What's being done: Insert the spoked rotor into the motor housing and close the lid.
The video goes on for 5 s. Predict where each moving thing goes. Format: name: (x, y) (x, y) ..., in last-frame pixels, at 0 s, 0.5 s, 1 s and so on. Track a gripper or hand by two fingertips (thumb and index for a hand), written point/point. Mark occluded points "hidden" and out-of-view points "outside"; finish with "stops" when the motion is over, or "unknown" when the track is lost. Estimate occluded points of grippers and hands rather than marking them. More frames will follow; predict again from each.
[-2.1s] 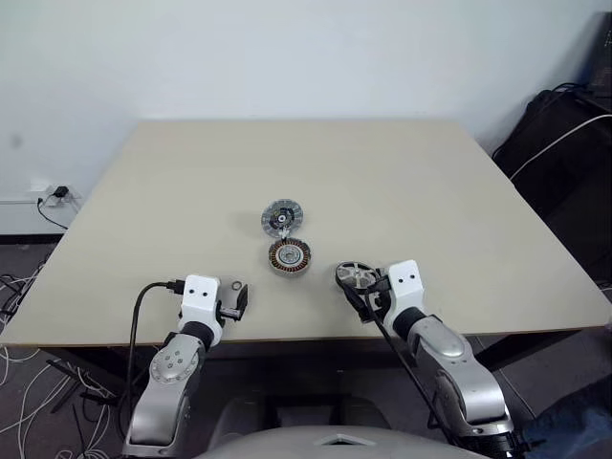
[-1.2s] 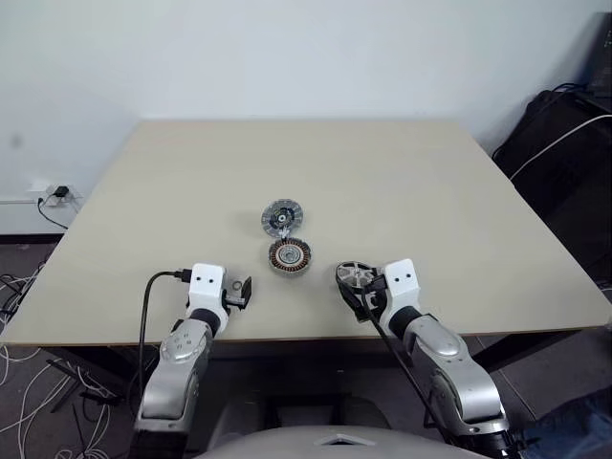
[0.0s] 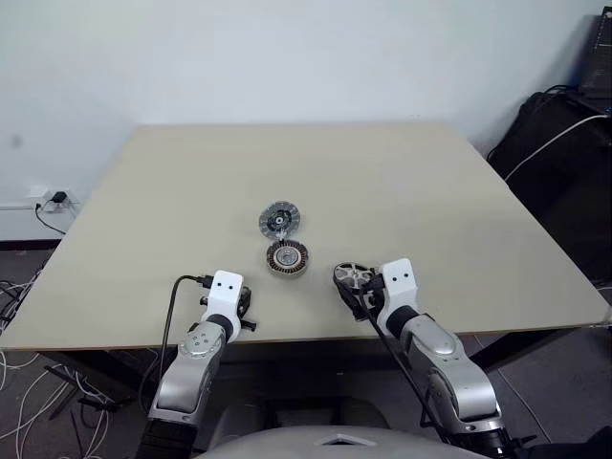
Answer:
left gripper: (230, 287)/(242, 288) (232, 279)/(239, 279) (279, 239)/(285, 240) (287, 248)/(293, 249) (285, 251)/(299, 254) (268, 259)/(287, 261) (243, 274)/(264, 272) (232, 286)/(256, 284) stops
right gripper: (336, 282)/(371, 270) (337, 280)/(373, 268) (336, 279)/(372, 267) (337, 281)/(374, 268) (338, 282)/(374, 269) (327, 272)/(354, 262) (308, 256)/(322, 250) (287, 244)/(292, 241) (282, 248)/(287, 246) (281, 250)/(286, 248) (291, 242)/(296, 241)

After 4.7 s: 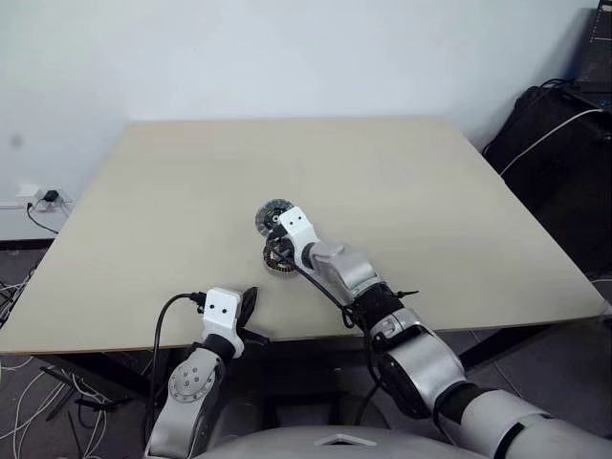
spoked rotor: hidden hidden (356, 276) (356, 276) (356, 276) (355, 276) (353, 276) (349, 276) (308, 257) (279, 247) (280, 248)
left gripper: (233, 288)/(256, 287) (233, 288)/(255, 287) (232, 288)/(255, 287) (235, 286)/(257, 285) (242, 287)/(259, 287) (247, 290)/(259, 290) stops
right gripper: (282, 251)/(287, 249) (297, 237)/(302, 235) (313, 224)/(317, 222) (366, 238)/(373, 239) (376, 261)/(384, 269) (367, 270)/(377, 287) (363, 265)/(370, 286) (363, 272)/(366, 284) (324, 253)/(326, 263) (293, 241)/(297, 252) (291, 241)/(295, 252)
human hand: outside outside outside outside outside outside outside outside (565, 330)/(560, 322) (574, 335)/(570, 327) (586, 341)/(583, 332)

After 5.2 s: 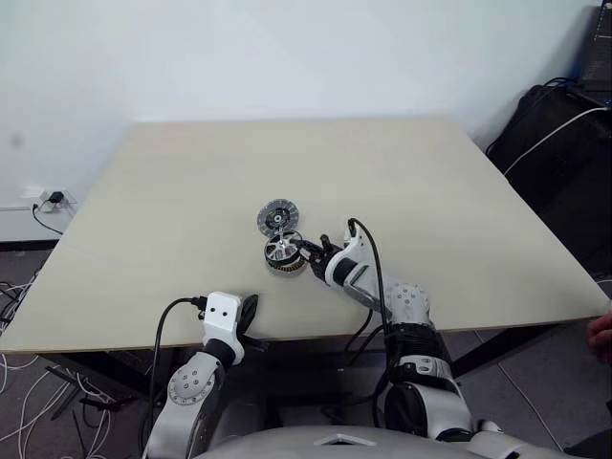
round grey motor lid: (278, 217) (278, 217) (278, 217) (278, 217) (278, 217) (278, 217) (278, 217) (278, 217) (285, 216) (291, 216) (305, 218)
right gripper: (295, 242)/(298, 252) (307, 245)/(311, 254) (324, 248)/(327, 256) (332, 273)/(337, 272) (299, 257)/(304, 254) (283, 253)/(288, 250) (281, 255)/(285, 251) (283, 258)/(286, 252) (287, 261)/(289, 248) (291, 264)/(292, 244) (296, 267)/(299, 240)

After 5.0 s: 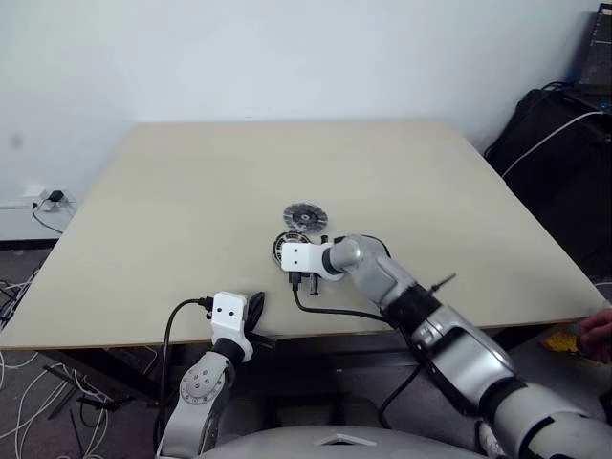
spoked rotor: (293, 248) (305, 255) (317, 262) hidden hidden (321, 262) (312, 256) stops
motor housing with copper coils: (293, 251) (305, 258) (317, 265) hidden hidden (321, 265) (312, 259) stops
round grey motor lid: (305, 218) hidden hidden hidden hidden (361, 244) (330, 225) (325, 221) (325, 221) (325, 221) hidden
left gripper: (255, 292)/(264, 292) (258, 294)/(266, 294) (261, 296)/(268, 297) (263, 297)/(270, 298) (263, 298)/(270, 299) (265, 300)/(272, 301) stops
right gripper: (296, 267)/(299, 240) (304, 266)/(311, 243) (311, 265)/(322, 245) (283, 248)/(287, 244) (269, 245)/(273, 241) (297, 260)/(325, 231) (305, 295)/(329, 264) (306, 294)/(322, 254) (310, 283)/(319, 244) (316, 281)/(322, 242) (319, 272)/(326, 243)
human hand: (583, 338)/(580, 329) (583, 339)/(580, 330) (583, 340)/(580, 331) (572, 342)/(568, 332) (379, 246)/(377, 256) (357, 235)/(355, 247) (334, 230)/(332, 244) (515, 324)/(521, 336) outside outside outside

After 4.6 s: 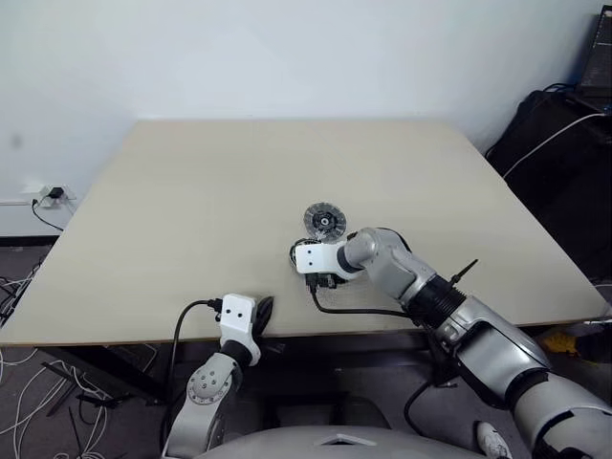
round grey motor lid: (325, 221) hidden hidden hidden (347, 256) hidden (347, 256) (347, 256) (347, 256) (342, 253) (327, 251)
right gripper: (314, 277)/(321, 241) (320, 270)/(328, 243) (327, 264)/(334, 246) (330, 260)/(337, 249) (313, 258)/(319, 249) (292, 230)/(295, 226) (296, 265)/(304, 255) (304, 273)/(327, 243) (372, 236)/(397, 226) (343, 259)/(361, 242) (320, 253)/(332, 242)

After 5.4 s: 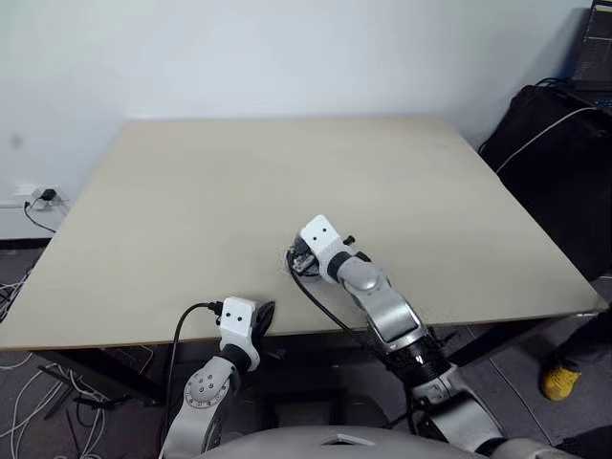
left gripper: (268, 301)/(274, 301) (265, 300)/(272, 301) (263, 302)/(270, 303) (265, 304)/(271, 305) (266, 305)/(273, 306) (264, 306)/(271, 307) (260, 306)/(267, 307) (263, 300)/(270, 301) (261, 283)/(267, 284) (255, 257)/(261, 260) (262, 240)/(268, 243)
right gripper: (296, 250)/(308, 239) (289, 253)/(300, 245) (307, 232)/(312, 229) (304, 248)/(310, 244) (297, 259)/(304, 254) (291, 263)/(297, 258) stops

